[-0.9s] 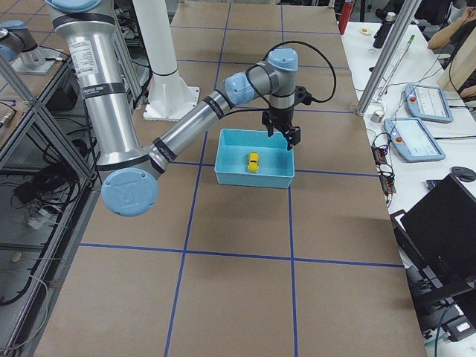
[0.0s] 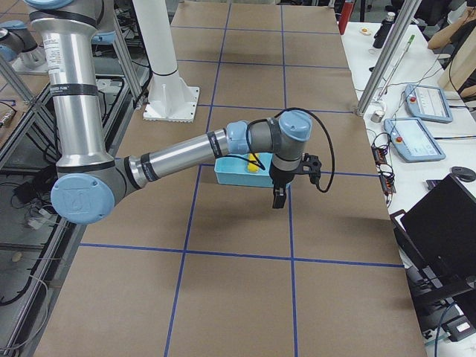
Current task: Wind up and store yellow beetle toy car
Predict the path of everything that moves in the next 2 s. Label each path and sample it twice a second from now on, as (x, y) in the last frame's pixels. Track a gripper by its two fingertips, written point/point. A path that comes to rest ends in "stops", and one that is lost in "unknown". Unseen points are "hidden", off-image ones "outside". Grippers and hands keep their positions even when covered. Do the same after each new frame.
robot's right gripper: (275, 186)/(276, 208) (274, 207)/(274, 232) (273, 211)/(271, 235) stops

